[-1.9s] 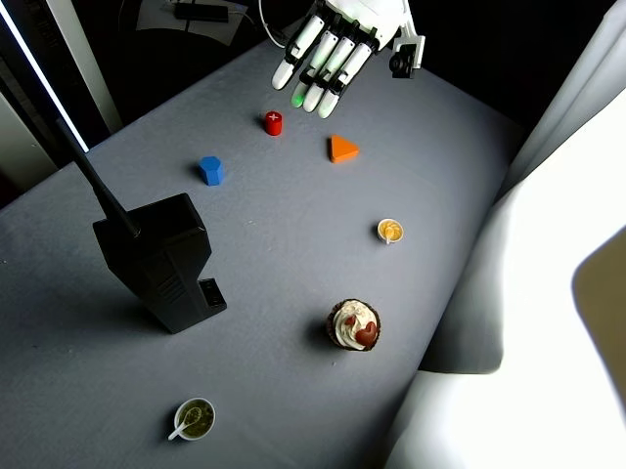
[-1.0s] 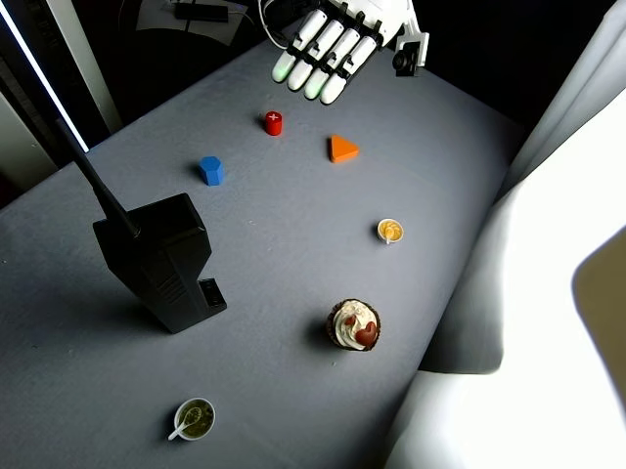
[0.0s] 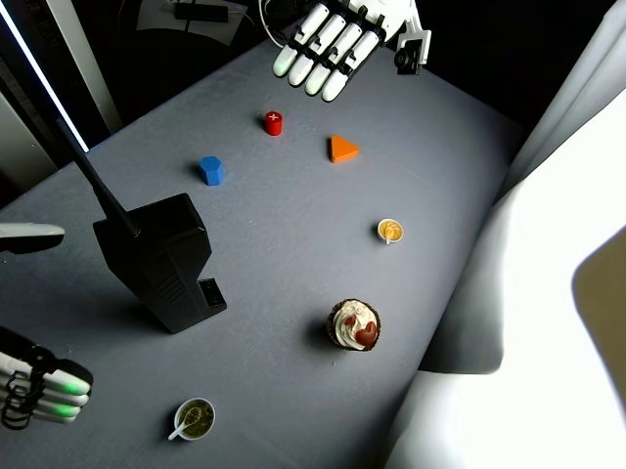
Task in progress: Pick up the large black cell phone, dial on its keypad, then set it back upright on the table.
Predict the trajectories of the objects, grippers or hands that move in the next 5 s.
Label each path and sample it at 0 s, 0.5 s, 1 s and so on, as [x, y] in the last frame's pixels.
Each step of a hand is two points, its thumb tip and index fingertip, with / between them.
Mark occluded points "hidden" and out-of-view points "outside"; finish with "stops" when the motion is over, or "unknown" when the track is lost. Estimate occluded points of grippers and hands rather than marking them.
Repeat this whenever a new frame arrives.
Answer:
large black cell phone: [159, 254] [159, 254] [159, 254] [155, 253] [149, 252] [144, 250] [98, 215] [55, 171] [35, 168] [62, 168] [79, 170]
left robot hand: [62, 234]/[89, 384] [94, 222]/[129, 367] [127, 210]/[170, 349] [139, 208]/[190, 322] [146, 208]/[204, 293] [153, 208]/[219, 264] [94, 161]/[200, 217] [61, 100]/[135, 140] [35, 94]/[105, 135] [68, 98]/[147, 138] [90, 101]/[174, 140]
right robot hand: [306, 51]/[278, 73] [306, 50]/[278, 73] [306, 50]/[278, 72] [307, 50]/[278, 73] [307, 50]/[279, 73] [308, 50]/[280, 73] [312, 48]/[285, 69] [333, 68]/[311, 82] [299, 113]/[260, 107] [282, 154]/[239, 174] [276, 187]/[232, 228]

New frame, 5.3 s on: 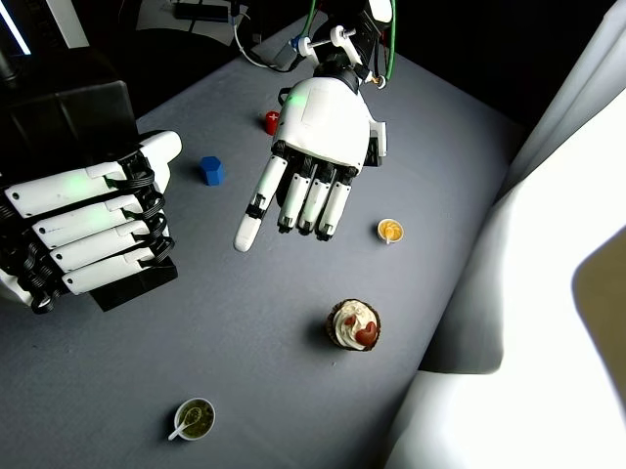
large black cell phone: [80, 173] [76, 180] [76, 184] [76, 185] [75, 187] [71, 190] [70, 193] stops
left robot hand: [92, 102]/[177, 141] [91, 106]/[177, 147] [92, 110]/[179, 152] [91, 110]/[179, 151] [90, 110]/[178, 151] [86, 112]/[176, 153] [86, 115]/[176, 156] [87, 120]/[178, 163] [90, 119]/[181, 161] stops
right robot hand: [285, 200]/[241, 248] [287, 208]/[247, 242] [291, 191]/[243, 223] [266, 166]/[191, 184] [239, 171]/[154, 181] [217, 174]/[132, 179] [235, 166]/[151, 178] [215, 171]/[130, 179] [221, 193]/[143, 218] [230, 220]/[154, 260] [250, 188]/[179, 226]

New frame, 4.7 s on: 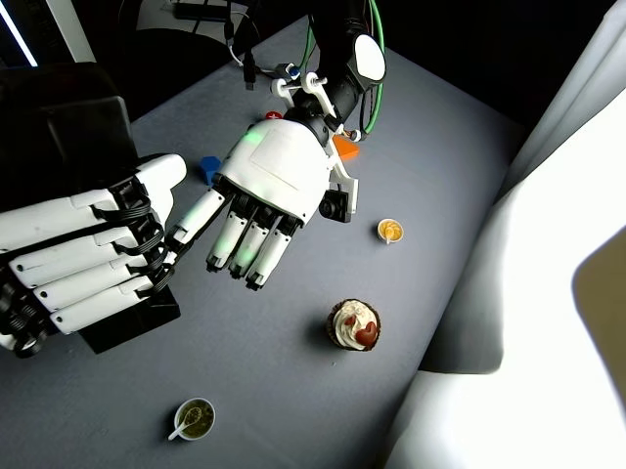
large black cell phone: [73, 197] [73, 195] [82, 233] [91, 270] [102, 293] [150, 286] [186, 285] [203, 270] [215, 266] [211, 269] [203, 273]
left robot hand: [91, 120]/[182, 164] [92, 118]/[184, 161] [118, 164]/[191, 214] [145, 209]/[198, 266] [162, 237]/[207, 297] [179, 234]/[242, 287] [197, 235]/[271, 284] [206, 227]/[286, 270] [217, 226]/[293, 267] [213, 229]/[286, 269] [206, 233]/[279, 273]
right robot hand: [230, 232]/[152, 275] [263, 159]/[198, 193] [260, 103]/[230, 177] [256, 46]/[263, 160] [257, 6]/[273, 141] [297, 37]/[309, 169] [322, 59]/[331, 188] [301, 61]/[309, 187] [287, 67]/[295, 187] [295, 67]/[304, 187] [295, 68]/[304, 188]

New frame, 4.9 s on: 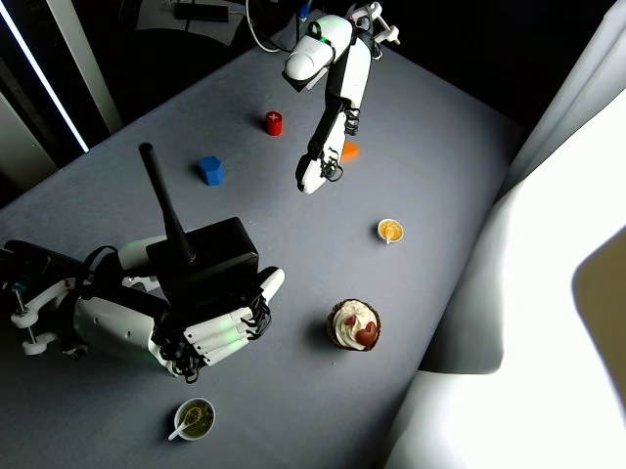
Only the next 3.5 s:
large black cell phone: [204, 273] [197, 274] [192, 276] stops
left robot hand: [207, 233]/[280, 273] [200, 234]/[274, 275] [195, 236]/[270, 277] [192, 237]/[273, 291] [201, 234]/[276, 333] [161, 216]/[260, 383] [127, 210]/[230, 363] [34, 215]/[122, 390]
right robot hand: [295, 67]/[304, 188] [294, 68]/[302, 188] [291, 70]/[299, 188] [289, 71]/[297, 188] [288, 73]/[296, 188] [284, 73]/[291, 187] [274, 74]/[282, 187] [270, 73]/[280, 187]

